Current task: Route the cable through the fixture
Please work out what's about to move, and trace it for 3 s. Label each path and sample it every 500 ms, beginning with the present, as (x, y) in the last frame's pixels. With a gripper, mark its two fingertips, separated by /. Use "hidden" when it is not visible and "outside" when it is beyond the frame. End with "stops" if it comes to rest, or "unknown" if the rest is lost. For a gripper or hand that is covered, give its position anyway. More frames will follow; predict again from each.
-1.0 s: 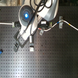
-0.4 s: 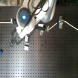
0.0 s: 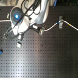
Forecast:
white cable with colored bands: (39, 29) (38, 29) (38, 30) (38, 30) (37, 31) (38, 30) (38, 30)
robot's right gripper: (28, 27)/(29, 27) (27, 23)/(28, 22) (26, 20)/(26, 20) (24, 21)/(25, 21) (25, 23)/(25, 23) (25, 20)/(26, 20) (25, 18)/(26, 18)

